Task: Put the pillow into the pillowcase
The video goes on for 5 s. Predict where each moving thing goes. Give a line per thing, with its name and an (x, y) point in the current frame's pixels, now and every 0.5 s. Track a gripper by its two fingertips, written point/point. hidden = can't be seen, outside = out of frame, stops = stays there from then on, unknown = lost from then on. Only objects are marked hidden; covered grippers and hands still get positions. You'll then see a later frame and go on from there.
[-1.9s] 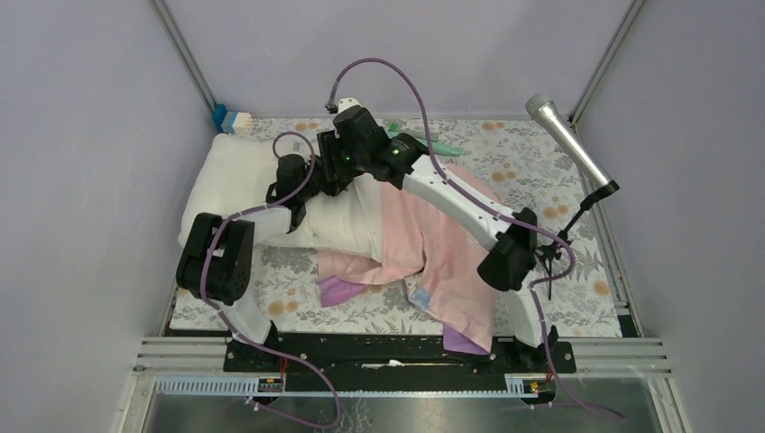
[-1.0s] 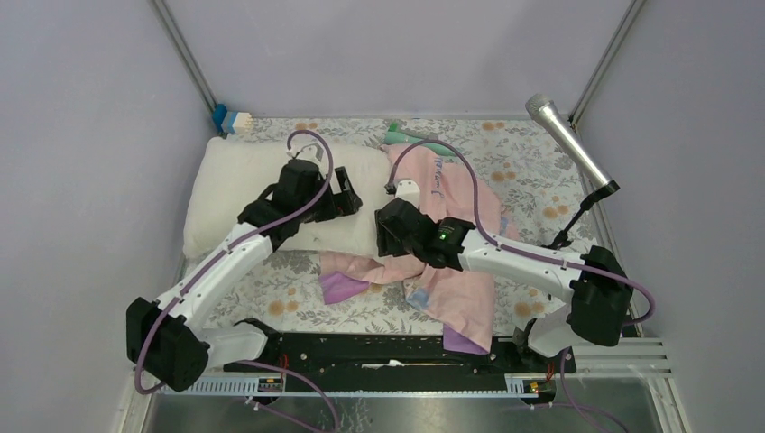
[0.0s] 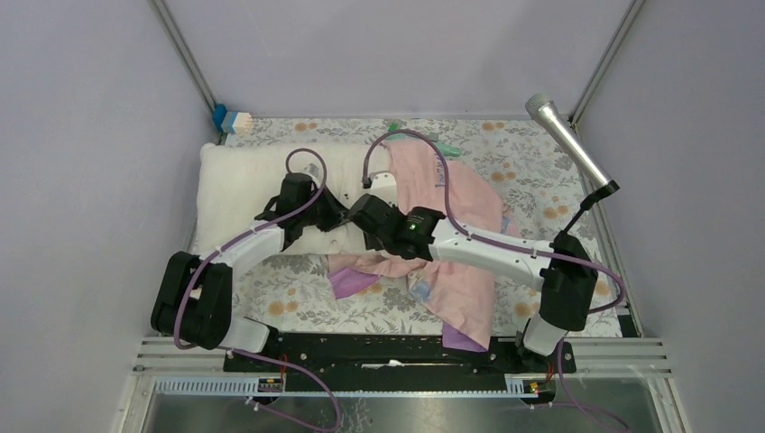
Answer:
white pillow: (298, 199) (298, 199) (297, 200) (296, 200) (294, 202) (294, 209) (294, 209) (294, 209) (291, 211) (287, 210) (293, 201)
pink and purple pillowcase: (435, 242) (435, 242) (434, 241) (431, 238) (430, 240) (429, 245) (428, 246) (428, 246) (422, 236) (414, 210) (421, 201)
robot's left gripper: (355, 217)/(356, 216) (354, 218)/(355, 217) (351, 218)/(352, 217) (350, 218)/(351, 218) (347, 213)/(348, 212) (353, 242)/(354, 242) (353, 242)/(354, 241) (353, 242)/(354, 241) (355, 245)/(355, 244) (362, 230)/(362, 229) (366, 204)/(370, 198)
robot's right gripper: (371, 234)/(384, 231) (385, 241)/(399, 237) (396, 237)/(396, 237) (342, 233)/(342, 233) (352, 266)/(352, 266) (342, 204)/(361, 199) (368, 161)/(389, 158) (387, 157)/(391, 156) (341, 160)/(341, 160) (305, 163)/(306, 163) (351, 187)/(375, 180)

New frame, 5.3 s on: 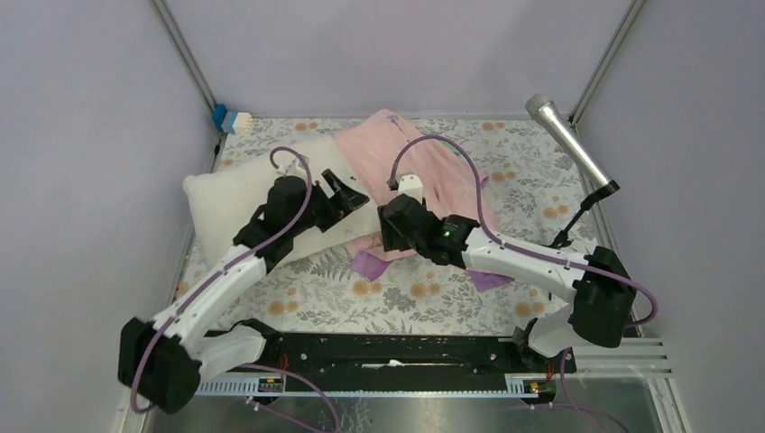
white pillow: (293, 201) (293, 201) (302, 210) (311, 215) (313, 220) (313, 220) (313, 221) (312, 222) (313, 226) (315, 224) (317, 211)
pink and purple pillowcase: (421, 201) (421, 201) (424, 204) (431, 209) (442, 215) (442, 215) (444, 215) (445, 215) (426, 182) (412, 156) (412, 150)
robot's left gripper: (346, 211)/(366, 197) (280, 223)/(313, 206) (321, 221)/(323, 220) (343, 232)/(344, 231) (349, 239)/(350, 238) (350, 241)/(350, 240) (349, 244)/(350, 243) (349, 246)/(350, 245) (354, 238)/(355, 237) (362, 229)/(363, 228) (354, 209)/(355, 208)
robot's right gripper: (384, 235)/(406, 229) (387, 232)/(410, 227) (373, 217)/(373, 217) (378, 261)/(382, 258) (341, 178)/(377, 164) (362, 154)/(383, 148) (380, 154)/(398, 149) (379, 136)/(379, 136) (320, 177)/(320, 177) (302, 136)/(302, 136) (328, 201)/(349, 191)

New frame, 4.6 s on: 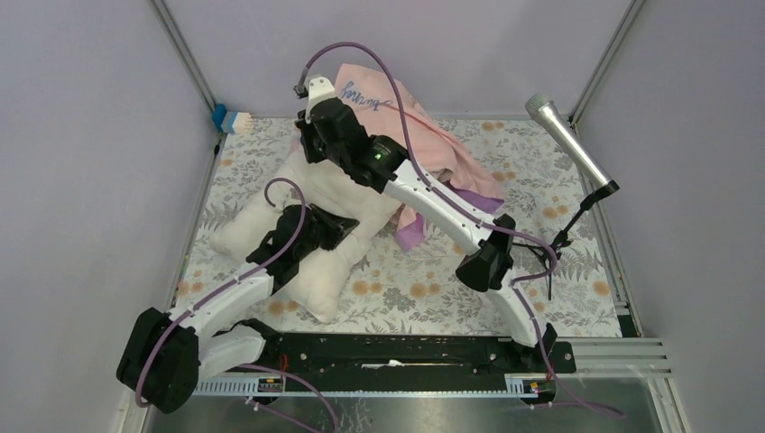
white pillow: (316, 222) (318, 207) (318, 207) (323, 209) (352, 220) (342, 219) (337, 215) (335, 211) (331, 205) stops
pink and purple pillowcase: (409, 150) (414, 151) (414, 149) (419, 147) (448, 142) (447, 157) (441, 159) (436, 156) (424, 148) (417, 144) (417, 144)
robot's left gripper: (356, 223)/(356, 222) (355, 209)/(355, 208) (355, 205)/(355, 204) (355, 203)/(355, 202) (361, 175)/(362, 174) (311, 176)/(333, 154) (242, 193)/(276, 172) (268, 243)/(300, 224) (282, 211)/(283, 210) stops
robot's right gripper: (301, 141)/(301, 141) (352, 203)/(378, 193) (394, 226)/(423, 225) (396, 218)/(396, 218) (360, 163)/(360, 163) (329, 145)/(329, 145) (327, 149)/(327, 149) (317, 141)/(317, 141) (297, 172)/(316, 165) (331, 177)/(360, 162) (361, 162)/(363, 161)

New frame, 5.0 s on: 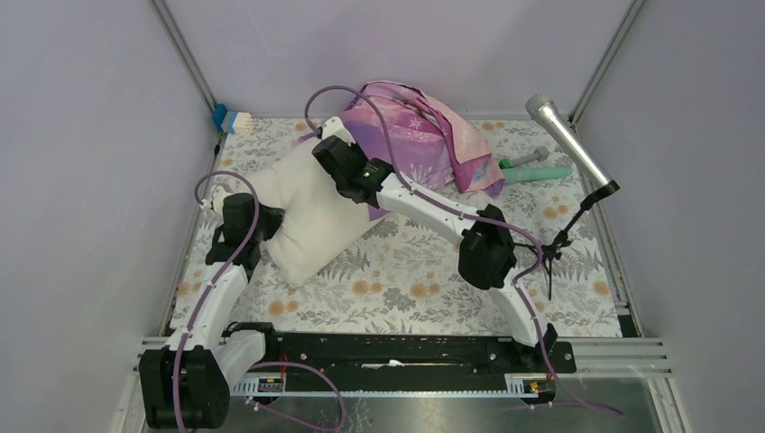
white pillow: (327, 203) (327, 203) (327, 208) (323, 203) (324, 200) (327, 191) (327, 189) (327, 191) (321, 194) (323, 218) (317, 219)
pink and purple pillowcase: (417, 144) (378, 146) (404, 177) (397, 165) (402, 170) (396, 168) (394, 167) (394, 167) (368, 163) (399, 165) (408, 184)
robot's left gripper: (281, 214)/(282, 212) (278, 215)/(279, 213) (275, 214)/(279, 207) (265, 246)/(285, 219) (290, 222)/(291, 220) (291, 200)/(292, 198) (291, 200)/(291, 198) (290, 201)/(291, 200) (269, 206)/(270, 204) (249, 205)/(281, 186) (243, 189)/(280, 174)
robot's right gripper: (362, 160)/(363, 160) (299, 226)/(299, 226) (352, 238)/(352, 238) (284, 169)/(284, 169) (315, 219)/(328, 210) (379, 233)/(409, 225) (398, 212)/(423, 219) (403, 204)/(406, 205) (360, 179)/(360, 179) (340, 127)/(340, 127) (344, 147)/(347, 147)

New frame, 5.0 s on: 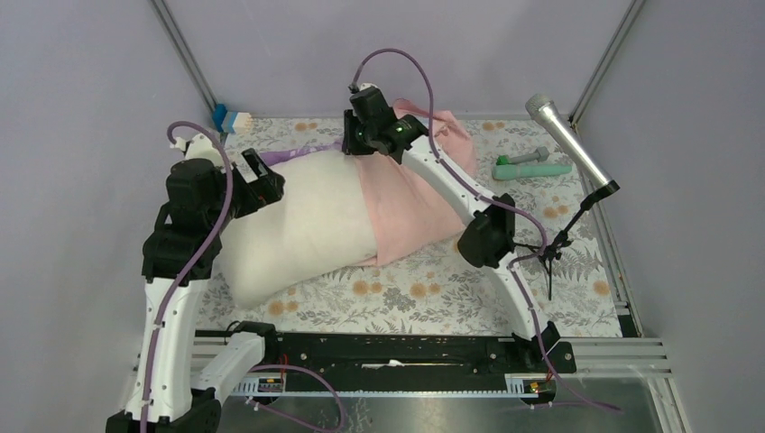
white pillow: (317, 219) (314, 210) (313, 213) (319, 212) (328, 211) (330, 212) (330, 212) (330, 212) (340, 218) (349, 224) (349, 226)
pink and purple pillowcase: (409, 185) (413, 185) (415, 185) (415, 178) (414, 169) (416, 175) (416, 174) (416, 173) (429, 195) (440, 215) (439, 215)
robot's left gripper: (245, 192)/(282, 177) (234, 217)/(265, 193) (223, 226)/(245, 197) (252, 213)/(254, 210) (285, 212)/(285, 210) (284, 207)/(284, 205) (284, 207)/(284, 205) (283, 206)/(283, 204) (289, 202)/(289, 200) (295, 221)/(295, 219) (297, 223)/(298, 221)
robot's right gripper: (342, 148)/(349, 148) (335, 144)/(363, 138) (344, 165)/(369, 154) (359, 152)/(359, 152) (306, 194)/(306, 194) (334, 219)/(360, 203) (388, 245)/(415, 234) (401, 247)/(409, 244) (349, 257)/(349, 257) (327, 212)/(355, 196) (340, 169)/(362, 158)

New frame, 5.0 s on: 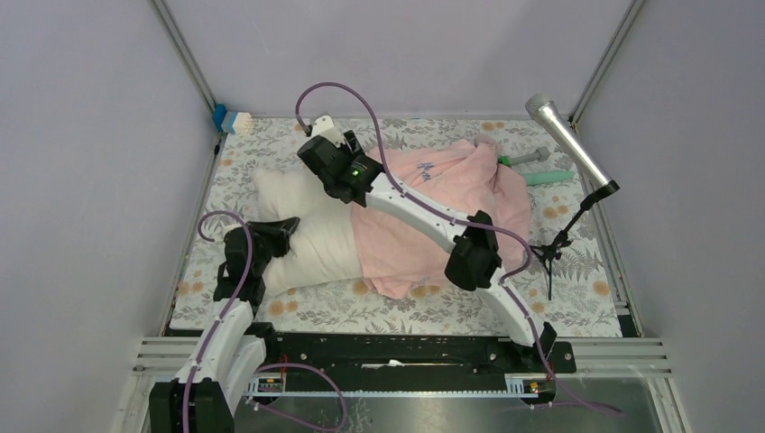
white pillow: (349, 226) (349, 226) (349, 226) (349, 226) (349, 226) (350, 226) (354, 225) (362, 221) (363, 218) (361, 204) (356, 177)
pink and purple pillowcase: (439, 215) (439, 215) (439, 215) (439, 215) (439, 215) (439, 215) (441, 209) (439, 198) stops
mint green tube: (535, 179) (535, 179) (535, 179) (535, 179) (535, 179) (535, 179) (535, 176) (533, 163) stops
robot's left gripper: (297, 223)/(297, 221) (299, 222)/(299, 220) (299, 223)/(299, 221) (299, 224)/(299, 222) (299, 224)/(299, 222) (299, 224)/(299, 222) (313, 223)/(313, 221) (314, 214)/(314, 212) (313, 214)/(314, 212) (306, 197)/(312, 188) (234, 133)/(247, 106)
robot's right gripper: (339, 169)/(361, 157) (364, 166)/(376, 160) (359, 148)/(359, 148) (350, 169)/(362, 162) (357, 163)/(370, 155) (369, 157)/(374, 154) (313, 172)/(313, 172) (302, 191)/(329, 171) (352, 217)/(380, 194) (361, 190)/(361, 190) (381, 136)/(381, 136)

